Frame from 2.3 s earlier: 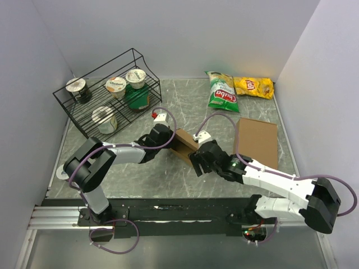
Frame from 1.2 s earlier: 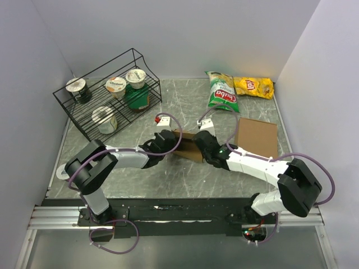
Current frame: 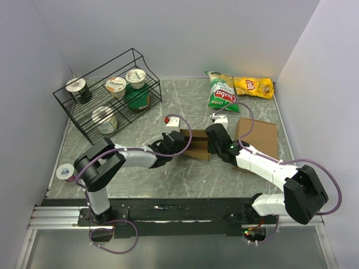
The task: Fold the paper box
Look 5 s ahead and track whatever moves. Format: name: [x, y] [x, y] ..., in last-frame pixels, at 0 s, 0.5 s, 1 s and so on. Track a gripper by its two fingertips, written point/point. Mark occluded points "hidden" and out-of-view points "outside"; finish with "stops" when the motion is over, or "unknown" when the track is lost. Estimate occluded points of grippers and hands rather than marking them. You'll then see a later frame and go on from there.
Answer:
brown cardboard box with flaps: [195, 144] [195, 143] [194, 142] [191, 140] [189, 142] [188, 143] [188, 140] [188, 138] [188, 136] stops
robot's left gripper: [177, 141]/[177, 141] [176, 142]/[176, 142] [174, 143]/[174, 143] [169, 140]/[169, 140] [168, 140]/[168, 140] [168, 140]/[168, 140] [169, 141]/[169, 141] [163, 142]/[173, 143] [147, 127]/[162, 128] [159, 137]/[169, 139] [162, 135]/[170, 136]
robot's right gripper: [212, 144]/[212, 144] [212, 141]/[216, 141] [212, 136]/[216, 136] [212, 137]/[219, 136] [206, 139]/[214, 136] [204, 142]/[214, 138] [209, 142]/[209, 142] [208, 139]/[208, 139] [211, 136]/[211, 136] stops

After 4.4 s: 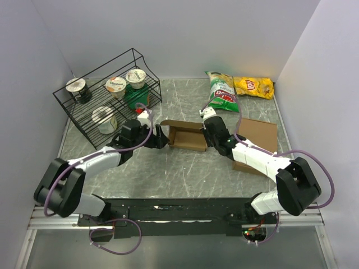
brown cardboard box with flaps: [187, 135] [187, 135] [187, 135] [189, 133] [191, 132] [191, 132] [192, 130] [193, 129] [194, 129] stops
robot's left gripper: [157, 137]/[168, 140] [162, 134]/[171, 135] [170, 134]/[173, 135] [173, 132]/[173, 132] [174, 133]/[174, 133] [173, 133]/[173, 133] [174, 133]/[174, 133] [174, 133]/[174, 133] [175, 133]/[175, 133] [176, 133]/[176, 133] [178, 134]/[178, 134]

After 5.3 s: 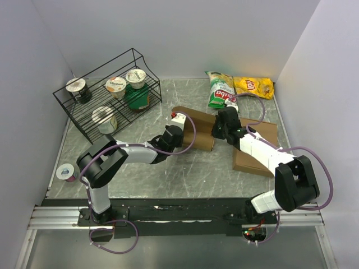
brown cardboard box with flaps: [197, 129] [197, 132] [196, 133] [195, 132] [194, 133] [193, 136] stops
robot's left gripper: [178, 134]/[178, 134] [176, 134]/[176, 134] [169, 133]/[179, 136] [160, 123]/[172, 127] [157, 108]/[171, 111] [170, 109]/[181, 110] [167, 124]/[176, 125] [166, 124]/[175, 124] [165, 117]/[175, 118] [164, 109]/[174, 111] [164, 110]/[174, 111]
robot's right gripper: [213, 131]/[213, 131] [215, 136]/[215, 136] [216, 136]/[216, 136] [216, 136]/[216, 136] [215, 136]/[215, 136] [214, 136]/[214, 136] [207, 138]/[218, 136] [205, 143]/[220, 140] [203, 139]/[220, 134] [203, 117]/[219, 109] [205, 121]/[217, 113]

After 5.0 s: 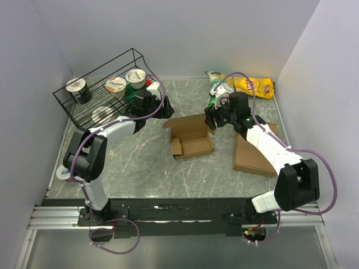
robot's left gripper: [164, 110]/[174, 111] [165, 113]/[174, 114] [159, 113]/[174, 113] [147, 131]/[160, 128] [158, 138]/[169, 135] [165, 144]/[171, 142] [170, 145]/[173, 145] stops
robot's right gripper: [206, 121]/[216, 114] [208, 126]/[212, 123] [210, 128]/[210, 128] [209, 127]/[209, 127] [207, 126]/[207, 126] [204, 131]/[204, 131] stops

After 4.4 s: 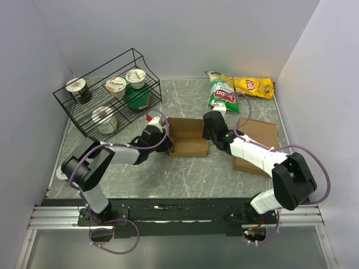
brown cardboard box with flaps: [188, 137] [187, 139] [186, 141] [187, 143] [187, 143] [186, 142] [187, 144] [189, 146] [187, 147] stops
robot's left gripper: [170, 144]/[173, 144] [171, 144]/[173, 144] [170, 144]/[172, 144] [165, 143]/[172, 143] [158, 138]/[172, 139] [155, 130]/[168, 128] [165, 140]/[171, 138] [168, 138]/[172, 137] [167, 136]/[171, 135] stops
robot's right gripper: [205, 131]/[205, 131] [205, 131]/[205, 131] [205, 137]/[205, 137] [204, 146]/[204, 146] [204, 148]/[204, 148] [204, 148]/[204, 148] [200, 150]/[205, 150] [195, 157]/[212, 154] [197, 165]/[215, 160] [192, 172]/[205, 160] [182, 135]/[188, 132]

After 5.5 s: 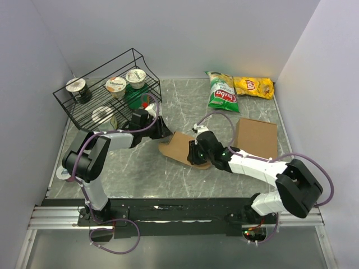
brown cardboard box with flaps: [187, 150] [187, 149] [186, 147] [186, 147] [189, 145] [191, 142] [191, 138] [192, 140] [193, 141] [192, 142] [190, 144]
robot's left gripper: [167, 134]/[172, 134] [164, 127]/[175, 126] [168, 126]/[171, 126] [170, 128]/[171, 128] [167, 130]/[174, 129] [168, 130]/[176, 128] [173, 126]/[181, 126] [177, 131]/[181, 131] [178, 130]/[181, 130] [181, 128]/[183, 128] [179, 126]/[185, 128]
robot's right gripper: [188, 158]/[192, 157] [186, 156]/[190, 155] [186, 156]/[191, 155] [186, 155]/[191, 155] [187, 157]/[192, 156] [189, 159]/[194, 158] [190, 159]/[195, 157] [180, 137]/[195, 130] [187, 124]/[198, 119] [189, 131]/[197, 128] [191, 136]/[197, 135]

